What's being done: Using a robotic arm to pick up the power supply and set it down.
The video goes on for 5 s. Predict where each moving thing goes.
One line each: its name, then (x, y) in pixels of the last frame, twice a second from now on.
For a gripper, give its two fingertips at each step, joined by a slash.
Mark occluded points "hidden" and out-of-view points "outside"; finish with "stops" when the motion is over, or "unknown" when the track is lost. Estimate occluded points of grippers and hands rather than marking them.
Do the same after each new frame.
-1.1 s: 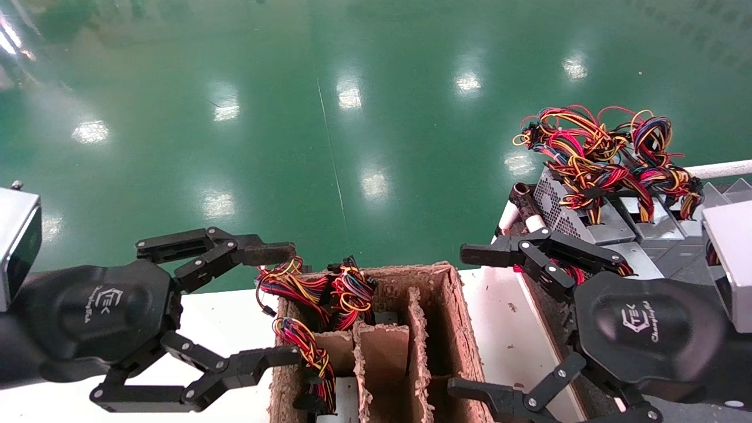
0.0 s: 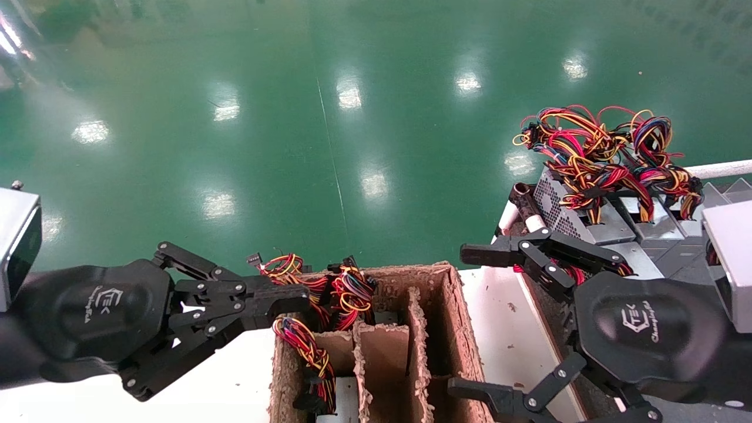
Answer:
grey power supply with coloured cables: (327, 388) (327, 388) (327, 388) (327, 388) (327, 388) (327, 389) (328, 391) (356, 340) (402, 258) (560, 150) (670, 121)
robot's left gripper: (310, 306)/(310, 291) (310, 303)/(310, 294) (308, 318)/(308, 280) (298, 347)/(298, 258) (286, 368)/(288, 246) stops
robot's right gripper: (453, 385)/(460, 279) (447, 383)/(454, 282) (410, 391)/(423, 307) (348, 406)/(368, 333) (294, 390)/(318, 331) (274, 384)/(295, 341) (280, 370)/(290, 350) (306, 310)/(310, 304) (399, 170)/(402, 164) outside outside

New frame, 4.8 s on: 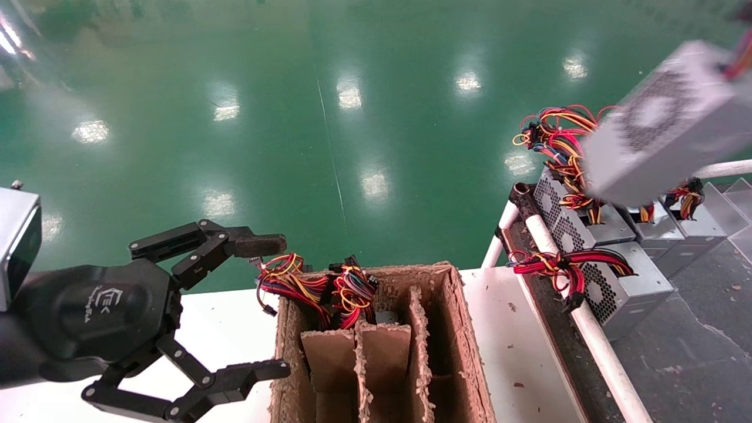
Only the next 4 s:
grey power supply with coloured cables: (670, 121) hidden hidden (701, 321) (684, 297) (666, 274) stops
robot's right gripper: outside outside outside outside (743, 180)/(748, 175) (729, 179)/(736, 172) (689, 186)/(705, 165) (612, 226)/(633, 182) (549, 273)/(565, 208)

